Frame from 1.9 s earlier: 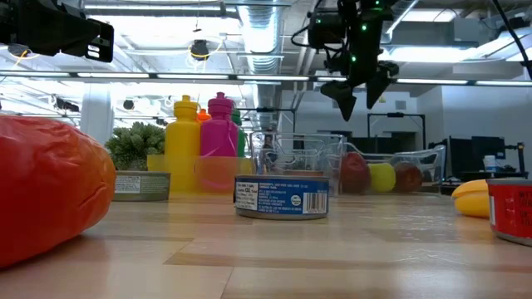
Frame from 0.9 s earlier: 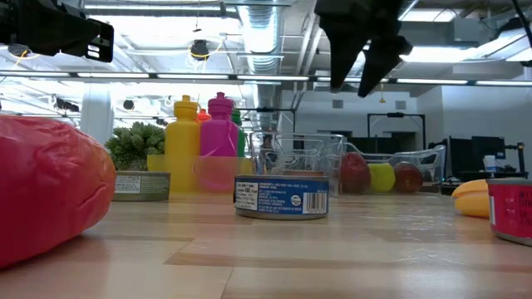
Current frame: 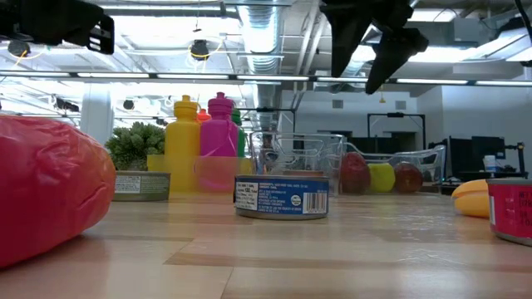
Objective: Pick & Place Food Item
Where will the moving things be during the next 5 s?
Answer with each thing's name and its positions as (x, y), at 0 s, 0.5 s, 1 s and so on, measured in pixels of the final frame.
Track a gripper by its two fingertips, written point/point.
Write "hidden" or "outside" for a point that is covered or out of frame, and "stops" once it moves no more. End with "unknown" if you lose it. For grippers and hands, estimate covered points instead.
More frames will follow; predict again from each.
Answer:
robot's left gripper: (101, 16)/(101, 16) (103, 32)/(103, 32) (104, 33)/(103, 32) (112, 30)/(111, 30) (115, 33)/(115, 33) stops
robot's right gripper: (332, 71)/(365, 86) (310, 72)/(344, 89) (327, 76)/(357, 89) (327, 76)/(357, 88) (340, 72)/(366, 87) (391, 81)/(418, 91) (447, 126)/(468, 120) (477, 158)/(502, 147) (465, 172)/(489, 163) (498, 212)/(517, 201) (502, 210)/(512, 204)

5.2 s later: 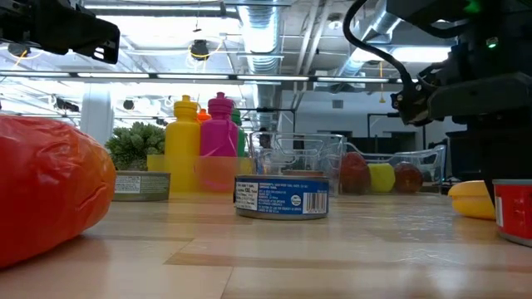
yellow toy banana: (495, 200) (495, 200) (495, 200) (494, 197) (485, 179) (472, 160) (441, 139) (409, 117) (393, 119) (387, 124) (391, 144)
robot's right gripper: (503, 209)/(511, 204) (502, 209)/(511, 204) (502, 209)/(511, 204) (503, 209)/(511, 204) (504, 209)/(511, 203) (451, 155)/(461, 155) (413, 116)/(425, 116) (389, 109)/(402, 108) (375, 116)/(386, 113) (373, 118)/(384, 117) (378, 139)/(390, 138)

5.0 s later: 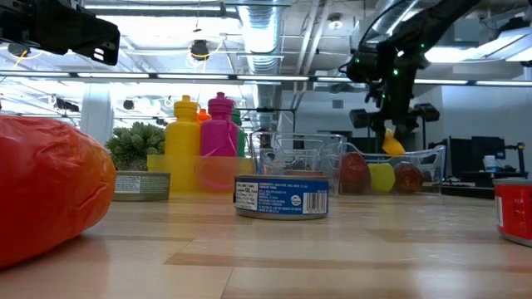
yellow toy banana: (391, 144) (396, 165) (388, 169) stops
robot's left gripper: (115, 33)/(115, 33) (115, 33)/(115, 33) (115, 33)/(115, 33) (115, 33)/(115, 33) (115, 33)/(115, 33) (115, 33)/(115, 33) (115, 33)/(115, 33) (118, 17)/(118, 17) stops
robot's right gripper: (378, 139)/(390, 138) (380, 146)/(396, 144) (363, 130)/(380, 130) (340, 87)/(353, 97) (359, 66)/(376, 86) (452, 43)/(471, 60) outside outside outside outside outside

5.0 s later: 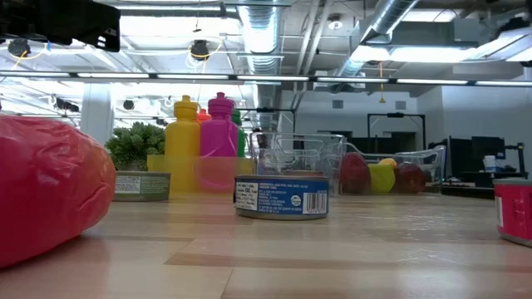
plump yellow toy fruit: hidden hidden hidden hidden hidden hidden hidden hidden hidden (507, 50) (441, 71)
robot's right gripper: outside outside outside outside outside outside outside outside outside outside (413, 42)/(413, 42)

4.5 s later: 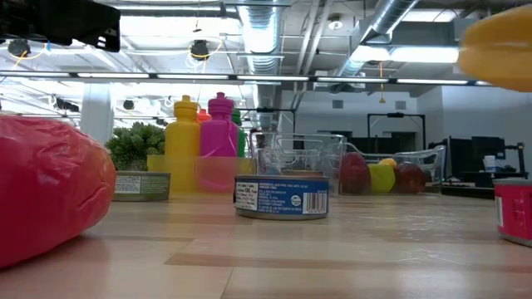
plump yellow toy fruit: (507, 50) (441, 71) (374, 91) (353, 107) (343, 121) (343, 139) (346, 157) stops
robot's right gripper: outside (413, 42)/(413, 42) (366, 71)/(366, 71) (347, 89)/(347, 89) (341, 101)/(341, 101) (350, 124)/(350, 124) (344, 131)/(349, 126) (325, 102)/(330, 98) (301, 77)/(304, 76) (296, 54)/(298, 54) (312, 18)/(315, 20)

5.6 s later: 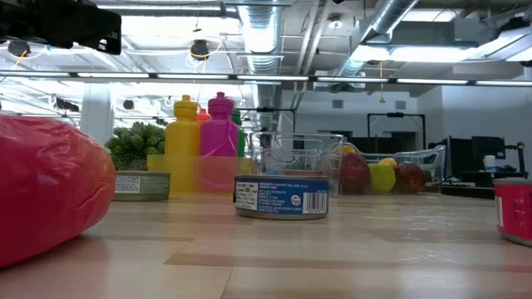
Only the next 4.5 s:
robot's left gripper: (119, 23)/(119, 23) (120, 20)/(119, 20) (120, 20)/(119, 20) (120, 20)/(119, 20) (120, 20)/(119, 20) (120, 11)/(119, 11) outside (139, 47)/(139, 47) (161, 64)/(160, 64) (161, 60)/(161, 60)
robot's right gripper: outside outside (370, 6)/(371, 8) (348, 89)/(348, 89) (316, 120)/(316, 120) (320, 128)/(320, 128) (319, 125)/(319, 125) (317, 127)/(317, 127) (318, 134)/(318, 134) (316, 173)/(316, 173)

